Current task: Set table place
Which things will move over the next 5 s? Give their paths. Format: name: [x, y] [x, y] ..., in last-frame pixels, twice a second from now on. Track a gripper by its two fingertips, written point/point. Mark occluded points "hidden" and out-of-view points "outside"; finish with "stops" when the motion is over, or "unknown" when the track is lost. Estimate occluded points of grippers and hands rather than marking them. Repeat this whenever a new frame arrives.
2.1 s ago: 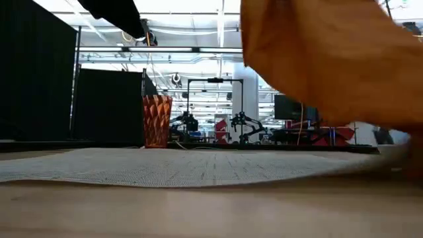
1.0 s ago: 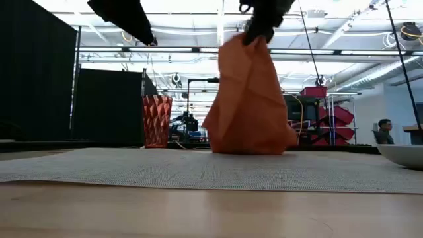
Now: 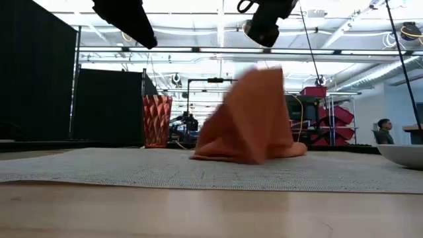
orange cloth napkin: [250, 122] [259, 129] [259, 129] [259, 129] [263, 133] [242, 126] [220, 125] [209, 137] [204, 143] stops
left gripper: [150, 48]/[156, 46] [155, 56]/[161, 53] [205, 128]/[210, 124] [223, 127]/[227, 123] [236, 145]/[241, 141] [198, 112]/[203, 110] [164, 98]/[169, 96] [130, 126]/[135, 124] [112, 143]/[118, 140] [111, 143]/[117, 141] [110, 145]/[116, 143]
right gripper: [269, 46]/[248, 32] [290, 32]/[271, 24] [299, 22]/[281, 13] [302, 17]/[284, 9] [302, 14]/[286, 6] [307, 29]/[289, 21] [304, 61]/[288, 51] [293, 99]/[283, 85] [279, 129]/[273, 119] [264, 142]/[259, 136] [254, 137]/[249, 132]

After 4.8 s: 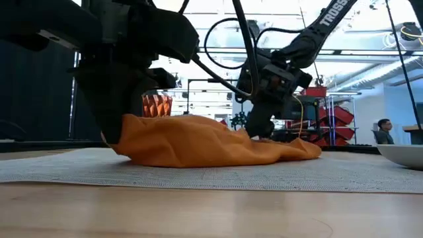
orange cloth napkin: [200, 143] [202, 144] [202, 145] [202, 145] [202, 145] [207, 141] [232, 126] [252, 130] [269, 135] [276, 141] [281, 142]
left gripper: [111, 143]/[117, 141] [108, 148]/[114, 146] [102, 155]/[109, 153] [102, 155]/[109, 153] [103, 155]/[109, 153] [105, 155]/[112, 153] [110, 148]/[116, 147] [124, 130]/[130, 129] [129, 112]/[135, 109] [109, 104]/[117, 98] [133, 132]/[143, 127]
right gripper: [251, 137]/[247, 131] [258, 136]/[252, 134] [252, 134]/[247, 130] [255, 136]/[247, 130] [262, 141]/[247, 130] [266, 125]/[260, 121] [295, 71]/[291, 66] [365, 100]/[359, 96] [421, 129]/[414, 125] [422, 147]/[412, 140] [418, 134]/[408, 128]

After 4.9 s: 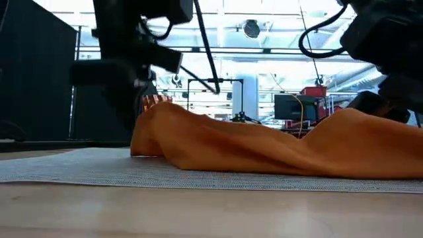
orange cloth napkin: [281, 143] [279, 138] [278, 136] [286, 133] [292, 133] [288, 144] stops
left gripper: [132, 134]/[141, 129] [141, 125]/[148, 122] [143, 122]/[149, 119] [140, 131]/[147, 129] [142, 138]/[149, 136] [143, 138]/[150, 136] [171, 128]/[176, 125] [188, 119]/[192, 117] [203, 118]/[208, 116] [215, 127]/[212, 122] [223, 137]/[212, 132]
right gripper: [420, 139]/[410, 132] [407, 114]/[399, 109] [406, 97]/[399, 94] [414, 77]/[406, 76] [417, 73]/[408, 72] [396, 109]/[372, 89] [347, 109]/[332, 86] [321, 117]/[316, 95] [305, 122]/[304, 100] [293, 118]/[295, 96] [294, 108]/[293, 88]

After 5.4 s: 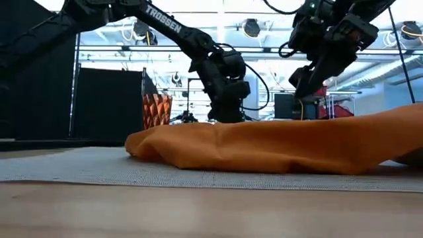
left gripper: [231, 144]/[217, 139] [229, 145]/[215, 141] [227, 145]/[214, 142] [220, 145]/[211, 142] [211, 146]/[206, 142] [210, 146]/[205, 143] [209, 146]/[204, 143] [202, 145]/[196, 141] [217, 144]/[207, 140] [224, 141]/[216, 138] [229, 138]/[223, 136]
right gripper: [297, 99]/[291, 81] [311, 79]/[297, 63] [321, 68]/[302, 52] [326, 68]/[306, 54] [331, 69]/[309, 54] [334, 70]/[311, 55] [337, 71]/[313, 56] [336, 71]/[313, 56] [334, 70]/[312, 55] [333, 69]/[311, 53] [333, 67]/[311, 52]

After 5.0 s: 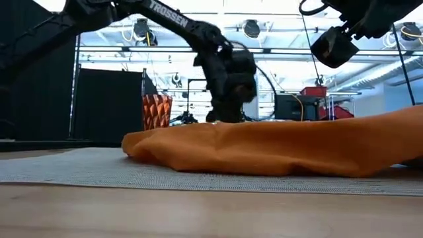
orange cloth napkin: [288, 147] [288, 147] [286, 145] [286, 145] [281, 146] [276, 147] [271, 148] [268, 147] [261, 144] [237, 128] [217, 109]
left gripper: [229, 138]/[223, 136] [213, 126]/[210, 124] [201, 100]/[198, 98] [183, 95]/[180, 93] [183, 94]/[180, 92] [183, 93]/[180, 91] [183, 93]/[180, 91] [183, 87]/[180, 85] [181, 77]/[177, 75] [169, 50]/[166, 48] [160, 31]/[157, 29]
right gripper: [333, 67]/[311, 52] [333, 67]/[311, 52] [331, 77]/[309, 61] [316, 105]/[309, 81] [311, 117]/[304, 99] [305, 128]/[299, 117] [300, 140]/[293, 136] [293, 136]/[289, 132] [288, 124]/[285, 121] [288, 85]/[284, 83] [288, 55]/[284, 52]

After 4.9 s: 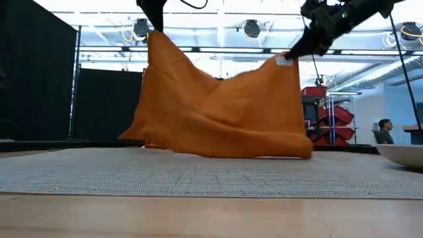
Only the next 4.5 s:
orange cloth napkin: [219, 110] [206, 102] [208, 99] [219, 93] [220, 96] [226, 99] [221, 96] [220, 93] [228, 93] [242, 145]
left gripper: [161, 32]/[158, 30] [157, 26]/[154, 24] [161, 27]/[157, 25] [165, 26]/[162, 24] [152, 37]/[149, 35] [138, 52]/[134, 50] [129, 37]/[125, 35] [110, 41]/[108, 39] [100, 48]/[103, 47] [89, 47]/[100, 53]
right gripper: [288, 59]/[285, 57] [286, 35]/[283, 32] [289, 24]/[286, 21] [292, 12]/[289, 9] [294, 18]/[291, 14] [300, 18]/[297, 14] [314, 13]/[310, 9] [338, 16]/[334, 13] [366, 4]/[361, 2] [363, 22]/[345, 9]

